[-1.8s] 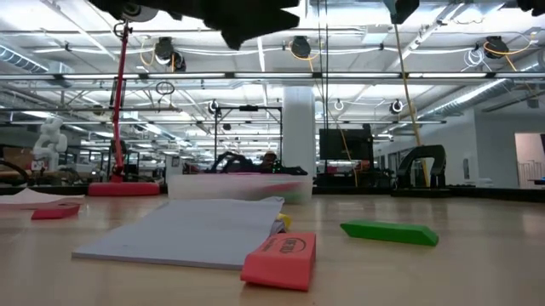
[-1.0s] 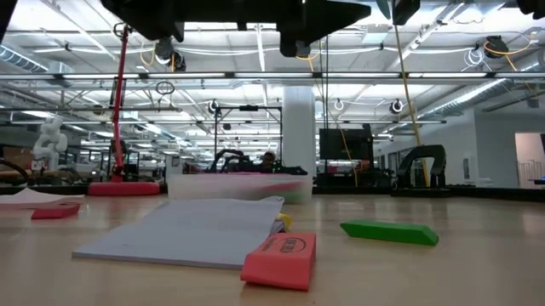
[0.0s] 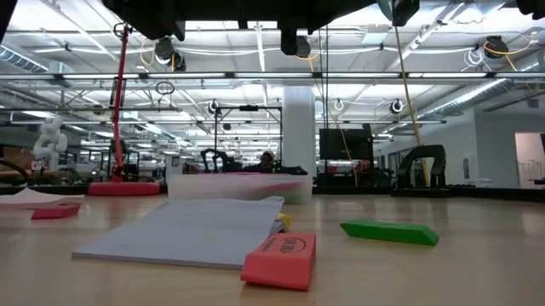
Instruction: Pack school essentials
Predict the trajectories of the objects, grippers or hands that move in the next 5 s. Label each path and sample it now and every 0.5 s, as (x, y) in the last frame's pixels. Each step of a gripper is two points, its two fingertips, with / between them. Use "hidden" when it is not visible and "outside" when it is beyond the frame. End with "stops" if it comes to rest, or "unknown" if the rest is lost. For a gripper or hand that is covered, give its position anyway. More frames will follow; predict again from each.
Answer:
teal pen: (381, 1) (380, 1) (378, 1) (329, 16) (269, 73) hidden hidden hidden hidden hidden hidden
robot's left gripper: outside outside outside outside (256, 97)/(256, 97) (236, 146)/(237, 148) (231, 173)/(231, 175) (224, 175)/(226, 178) (231, 149)/(234, 151) (233, 128)/(229, 129) (243, 155)/(215, 171)
robot's right gripper: outside outside outside outside outside/(355, 12) outside/(356, 18) outside/(356, 17) outside/(356, 17) outside/(356, 17) (357, 11)/(354, 31) (358, 26)/(355, 43)

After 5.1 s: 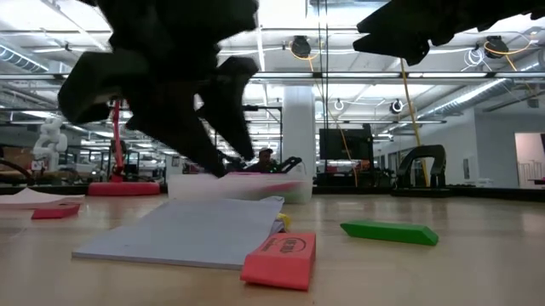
yellow highlighter: (251, 213) (251, 213) (251, 213) (260, 212) (237, 190) (242, 145) (248, 100) (255, 66) (265, 47) (274, 28) (280, 16)
robot's left gripper: (250, 157)/(223, 173) (267, 194)/(239, 207) (250, 213)/(235, 218) (255, 213)/(248, 216) (236, 187)/(232, 189) (249, 92)/(247, 93) (255, 74)/(254, 74) (261, 70)/(260, 70) (265, 68)/(264, 67) (261, 20)/(261, 15) (230, 2)/(231, 0)
robot's right gripper: (358, 26)/(355, 43) (359, 31)/(356, 47) (360, 33)/(356, 48) (360, 33)/(356, 48) (363, 34)/(361, 47) (358, 41)/(357, 53) (308, 49)/(310, 54) (298, 47)/(301, 50) (299, 48)/(300, 49) (307, 44)/(307, 45) outside

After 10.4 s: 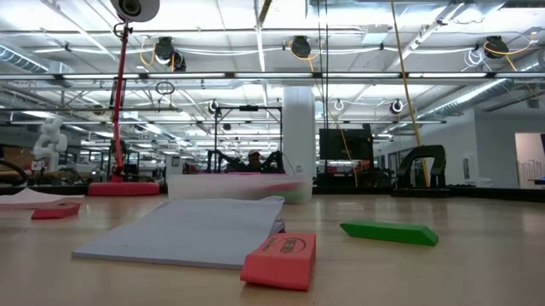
yellow highlighter: (268, 1) (247, 105) (236, 141) (236, 145) (236, 169) hidden hidden hidden hidden hidden hidden
robot's left gripper: outside (243, 116)/(243, 117) (232, 152)/(232, 152) (231, 157)/(231, 158) (229, 180)/(229, 181) (224, 170)/(226, 177) (219, 86)/(220, 83) (141, 94)/(122, 89) (81, 134)/(37, 140) (73, 175)/(24, 183) (91, 196)/(38, 202)
robot's right gripper: outside outside outside outside outside outside (354, 4)/(353, 11) (348, 27)/(347, 34) (348, 31)/(347, 37) stops

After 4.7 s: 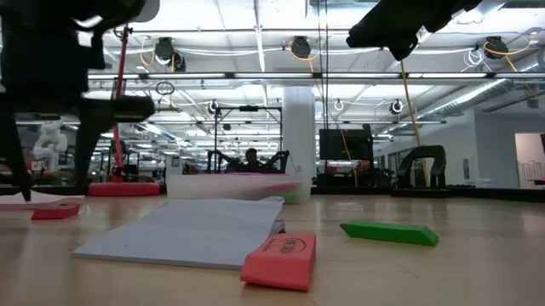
pink eraser: (56, 212) (56, 212) (64, 212) (63, 211) (63, 211) (63, 211) (63, 211) (63, 211) (63, 212) (70, 210) (79, 208)
robot's left gripper: (75, 194)/(25, 200) (86, 199)/(35, 204) (70, 213)/(32, 217) (65, 213)/(37, 216) (89, 201)/(31, 216) (85, 219)/(25, 237) (87, 217)/(30, 229) (83, 221)/(28, 232) (69, 228)/(35, 234) (69, 228)/(43, 233) (85, 212)/(61, 216)

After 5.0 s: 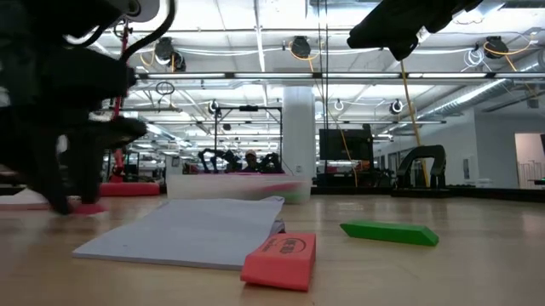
pink eraser: (80, 207) (168, 147) (221, 129) (211, 154) (202, 169) (202, 172) hidden hidden hidden hidden hidden
robot's left gripper: (92, 208)/(68, 213) (191, 135)/(178, 136) (225, 131)/(220, 132) (213, 155)/(209, 156) (206, 168)/(203, 170) (206, 167)/(202, 171) (209, 150)/(206, 152) (211, 128)/(207, 127) stops
robot's right gripper: (351, 34)/(349, 40) (352, 36)/(350, 41) (352, 36)/(350, 42) (353, 38)/(351, 43) (353, 38)/(351, 43) (353, 38)/(351, 43) (354, 36)/(352, 42) (335, 23)/(332, 33) (334, 58)/(329, 75) (345, 125)/(338, 140) (378, 157)/(364, 161)

